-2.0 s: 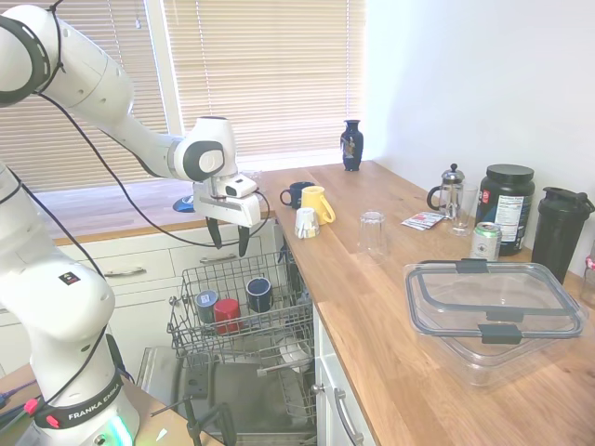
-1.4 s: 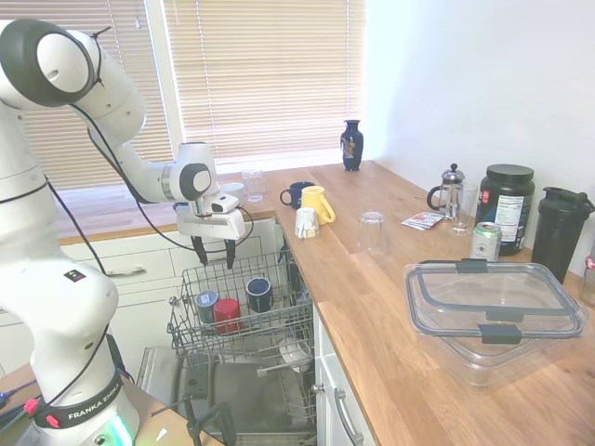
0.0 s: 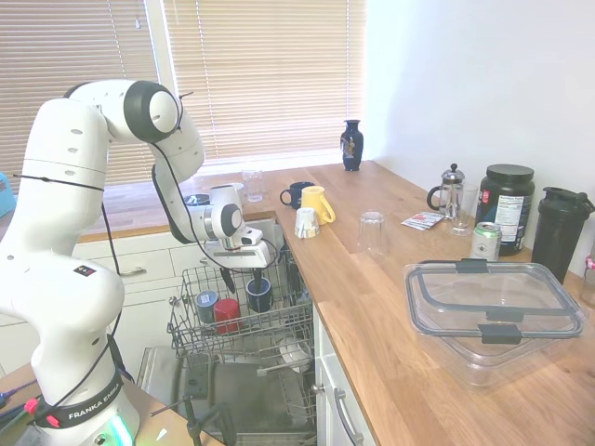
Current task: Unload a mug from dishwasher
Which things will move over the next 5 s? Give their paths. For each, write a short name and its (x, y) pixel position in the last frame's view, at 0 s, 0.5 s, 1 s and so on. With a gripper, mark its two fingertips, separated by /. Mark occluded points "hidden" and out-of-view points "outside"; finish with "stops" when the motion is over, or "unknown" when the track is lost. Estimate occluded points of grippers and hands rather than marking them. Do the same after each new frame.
dark blue mug: (259, 295) (259, 295) (259, 295) (259, 295) (259, 295) (259, 294) (258, 293) (258, 292) (262, 288) (262, 281) (256, 268)
gripper: (256, 289)/(234, 289) (261, 295)/(239, 295) (266, 302)/(245, 302) (265, 303)/(244, 303) (263, 304)/(242, 304) (268, 301)/(247, 301) (264, 302)/(246, 302) (261, 302)/(253, 302) (260, 300)/(259, 300) (263, 288)/(262, 288) (256, 275)/(254, 275)

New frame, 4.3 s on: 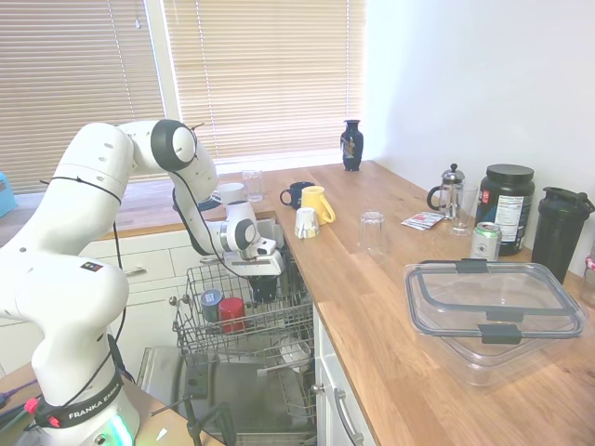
dark blue mug: (264, 285) (259, 274) (251, 259) (245, 245) (257, 237) (272, 235) (286, 233) (298, 232) (306, 235) stops
gripper: (263, 294)/(262, 294) (259, 282)/(258, 283) (249, 268)/(248, 268) (243, 254)/(241, 255) (255, 246)/(253, 246) (269, 247)/(268, 247) (283, 245)/(282, 245) (292, 243)/(291, 243) (301, 246)/(299, 246) stops

